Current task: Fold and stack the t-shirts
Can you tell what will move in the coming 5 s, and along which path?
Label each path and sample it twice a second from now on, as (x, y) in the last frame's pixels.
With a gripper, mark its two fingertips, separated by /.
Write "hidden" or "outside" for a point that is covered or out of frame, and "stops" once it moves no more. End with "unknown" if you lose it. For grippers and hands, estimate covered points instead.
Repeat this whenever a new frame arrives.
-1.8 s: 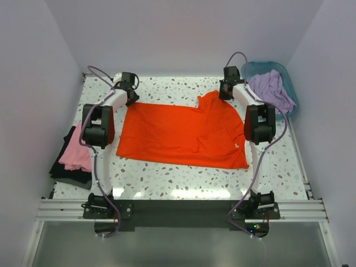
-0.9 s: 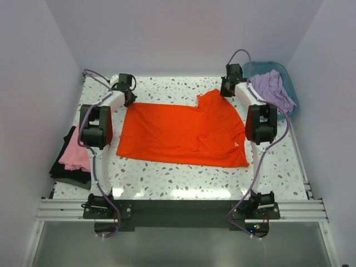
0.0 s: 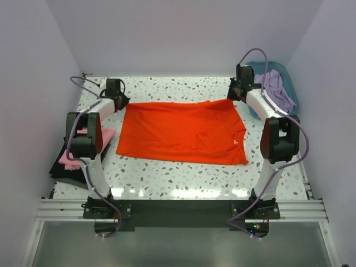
orange t-shirt: (182, 132) (182, 138) (182, 140) stops
robot's left gripper: (126, 103)/(126, 103) (123, 113)/(123, 113) (122, 121)/(122, 121) (122, 131)/(122, 130) (122, 125)/(128, 119) (154, 125)/(159, 122) (158, 127)/(163, 125) (158, 127)/(162, 125) stops
robot's right gripper: (230, 97)/(230, 97) (233, 113)/(233, 113) (235, 125)/(235, 125) (236, 136)/(236, 136) (227, 126)/(236, 128) (216, 123)/(224, 124) (208, 122)/(215, 122) (212, 125)/(212, 125) (211, 126)/(214, 126) (208, 124)/(213, 124) (211, 125)/(211, 125)

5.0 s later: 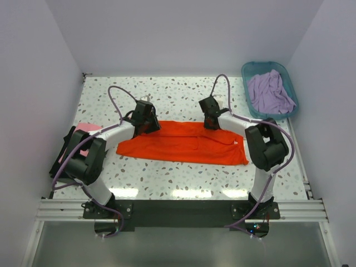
robot's left gripper: (156, 128)/(160, 127) (155, 130)/(160, 129) (155, 130)/(159, 129) (155, 130)/(159, 129) (155, 130)/(159, 129) (155, 130)/(159, 129) (155, 131)/(159, 129) (153, 133)/(157, 131) (140, 130)/(144, 128) (136, 137)/(139, 135) (135, 137)/(138, 135)
robot's right gripper: (211, 126)/(211, 126) (212, 131)/(212, 131) (204, 123)/(210, 123) (206, 124)/(211, 124) (210, 125)/(210, 125) (212, 124)/(212, 124) (214, 135)/(214, 135) (211, 147)/(211, 147) (209, 143)/(216, 145) (220, 121)/(229, 123) (220, 129)/(226, 130)

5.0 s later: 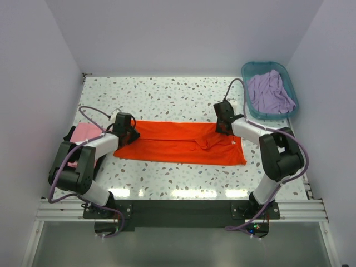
robot's left gripper: (135, 137)/(138, 135) (135, 137)/(138, 135) (134, 137)/(137, 135) (134, 137)/(138, 134) (134, 137)/(138, 134) (134, 137)/(138, 134) (134, 137)/(138, 134) (134, 137)/(138, 134) (135, 137)/(139, 134) (135, 135)/(139, 132) (135, 132)/(142, 128)
robot's right gripper: (221, 130)/(225, 131) (227, 134)/(227, 134) (230, 149)/(231, 149) (216, 142)/(221, 142) (203, 146)/(207, 145) (203, 149)/(204, 149) (203, 145)/(203, 145) (202, 151)/(204, 151) (208, 135)/(215, 136) (214, 154)/(221, 154) (217, 143)/(226, 144)

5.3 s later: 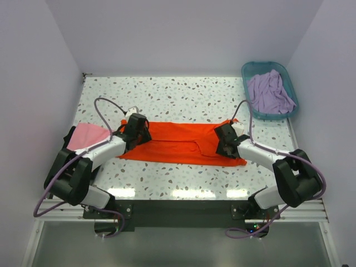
robot's left gripper: (144, 138)/(150, 136) (147, 148)/(150, 147) (177, 166)/(184, 165) (167, 147)/(172, 147) (165, 161)/(169, 162) (177, 167)/(182, 167) (174, 161)/(182, 160) (164, 159)/(172, 159) (159, 183)/(168, 184) (162, 189)/(170, 189) (165, 192)/(169, 192)
robot's right gripper: (221, 152)/(229, 154) (211, 128)/(218, 130) (196, 103)/(208, 101) (196, 102)/(208, 101) (201, 113)/(203, 113) (201, 112)/(204, 112) (197, 108)/(210, 107) (203, 128)/(218, 129) (205, 182)/(219, 183) (206, 192)/(216, 193) (205, 193)/(208, 194)

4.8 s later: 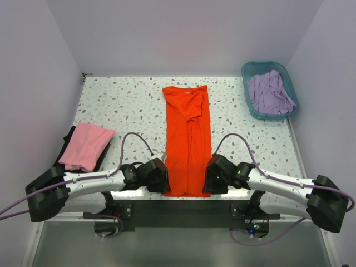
orange t-shirt: (187, 141) (189, 144) (190, 140) (189, 134) (189, 128) (190, 123) stops
robot's left gripper: (164, 191)/(170, 191) (167, 195)/(168, 195) (169, 198)/(169, 199) (174, 160)/(175, 160) (172, 141)/(173, 141) (170, 128)/(171, 128) (170, 122)/(171, 121) (163, 118)/(173, 115) (174, 132)/(174, 132) (176, 126)/(176, 126) (173, 118)/(176, 117)
robot's right gripper: (203, 192)/(211, 193) (211, 197)/(211, 197) (216, 194)/(216, 194) (206, 164)/(206, 164) (203, 139)/(203, 139) (204, 125)/(204, 125) (207, 124)/(207, 124) (205, 116)/(214, 118) (200, 131)/(202, 131) (200, 126)/(202, 126) (202, 118)/(204, 118)

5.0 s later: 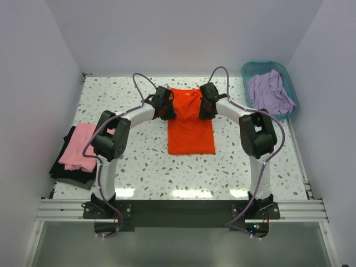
orange t-shirt: (190, 121) (192, 120) (192, 120) (192, 120) (192, 120) (192, 120) (191, 127) (190, 144) stops
robot's left gripper: (173, 118)/(176, 117) (173, 118)/(175, 117) (167, 113)/(176, 110) (162, 152)/(170, 150) (171, 152)/(176, 150) (175, 151)/(175, 151) (168, 154)/(168, 154) (163, 174)/(163, 174) (156, 175)/(164, 174) (156, 176)/(162, 175) (161, 175)/(165, 175)
robot's right gripper: (202, 118)/(204, 118) (206, 116)/(209, 116) (208, 111)/(217, 113) (213, 146)/(224, 148) (211, 147)/(221, 150) (215, 148)/(216, 149) (216, 154)/(216, 154) (212, 179)/(212, 179) (213, 180)/(220, 181) (209, 178)/(216, 179) (206, 182)/(211, 183)

